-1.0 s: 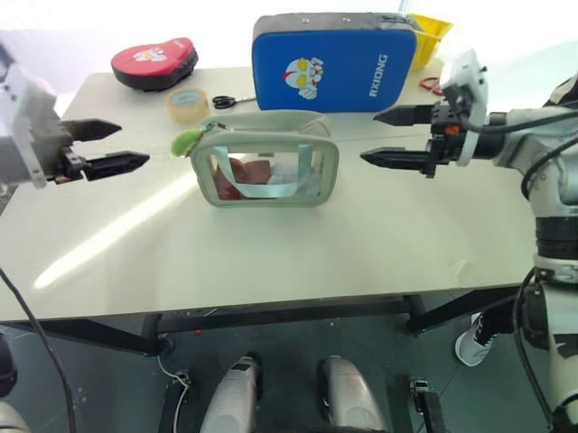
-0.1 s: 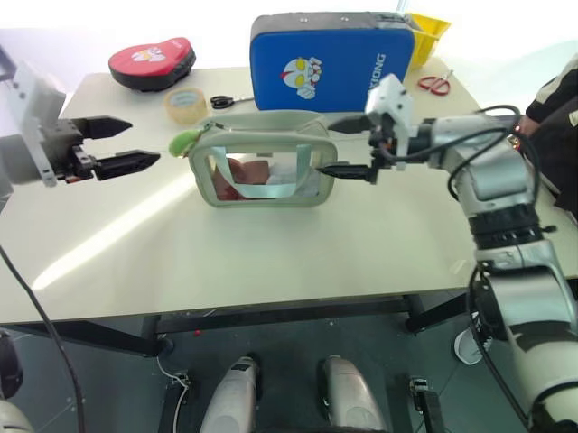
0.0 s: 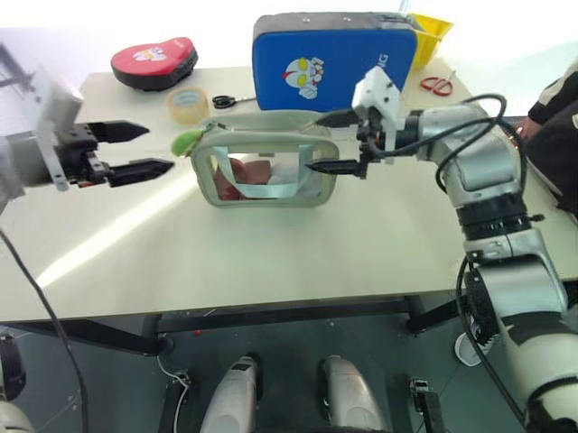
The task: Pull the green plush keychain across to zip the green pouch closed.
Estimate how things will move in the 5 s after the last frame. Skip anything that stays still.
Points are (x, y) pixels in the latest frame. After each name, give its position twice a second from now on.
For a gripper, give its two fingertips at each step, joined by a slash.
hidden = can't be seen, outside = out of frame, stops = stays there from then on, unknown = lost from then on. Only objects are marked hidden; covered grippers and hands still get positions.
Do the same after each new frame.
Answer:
green pouch with clear window: (264, 160) (261, 162) (257, 171) (255, 188) stops
green plush keychain: (186, 143) (183, 147) (178, 156) (166, 178) (175, 168) (187, 153) (200, 138) (222, 151) (236, 157) stops
left gripper: (150, 131)/(175, 163) (181, 140)/(204, 179) (142, 128)/(170, 163) (142, 131)/(169, 165) (159, 136)/(179, 162) (179, 142)/(190, 158) (199, 148)/(201, 154) (198, 163)/(204, 180) (180, 168)/(194, 200) (185, 173)/(197, 200) (190, 179)/(197, 194)
right gripper: (313, 123)/(304, 164) (307, 143)/(303, 152) (303, 164)/(301, 174) (304, 167)/(303, 178) (304, 169)/(302, 180) (303, 172)/(301, 182) (302, 174)/(300, 185) (302, 173)/(300, 183) (303, 171)/(301, 182) (288, 159)/(285, 181) (261, 140)/(259, 180)

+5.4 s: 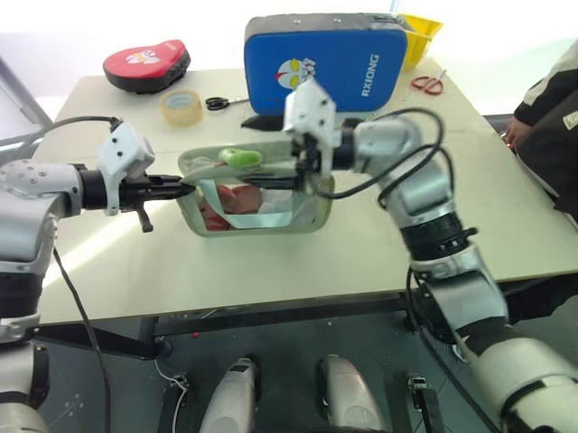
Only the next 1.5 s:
green plush keychain: (240, 158) (272, 169) (310, 183) (349, 198)
right gripper: (240, 125)/(238, 179) (265, 151)/(262, 189) (303, 173)/(301, 196) (341, 196)/(340, 202)

